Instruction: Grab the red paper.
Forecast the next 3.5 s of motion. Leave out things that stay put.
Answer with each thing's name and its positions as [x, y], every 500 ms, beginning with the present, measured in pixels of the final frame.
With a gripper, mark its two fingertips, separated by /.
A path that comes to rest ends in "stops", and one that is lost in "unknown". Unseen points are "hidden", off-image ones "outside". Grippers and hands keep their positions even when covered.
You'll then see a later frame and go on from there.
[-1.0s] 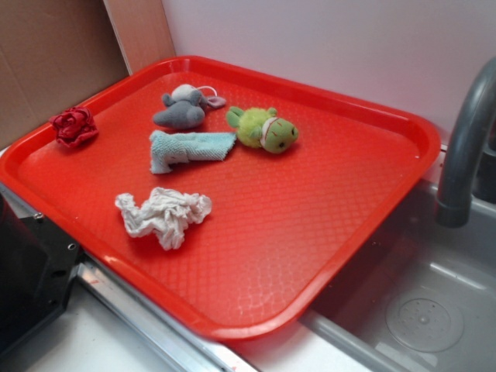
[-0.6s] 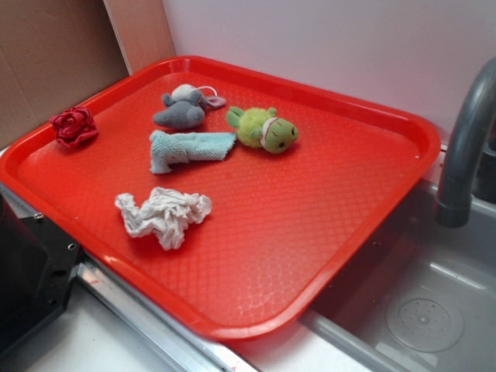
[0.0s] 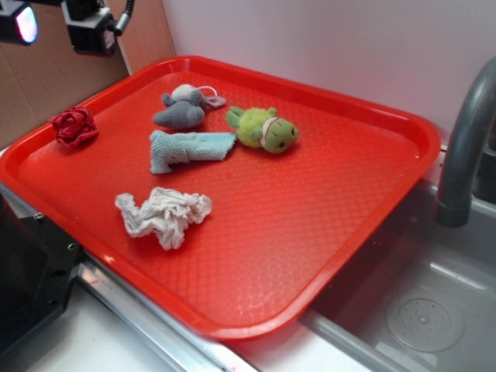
crumpled red paper: [74, 126] [74, 126] [74, 126] [72, 123] [73, 121] [80, 122] [91, 97] [102, 23]
robot's right gripper: [21, 42]/[88, 52] [14, 51]/[82, 55] [43, 104]/[103, 101] [38, 123]/[93, 111] [44, 120]/[98, 108] [64, 133]/[111, 124] [80, 128]/[113, 124] [100, 33]/[120, 34]

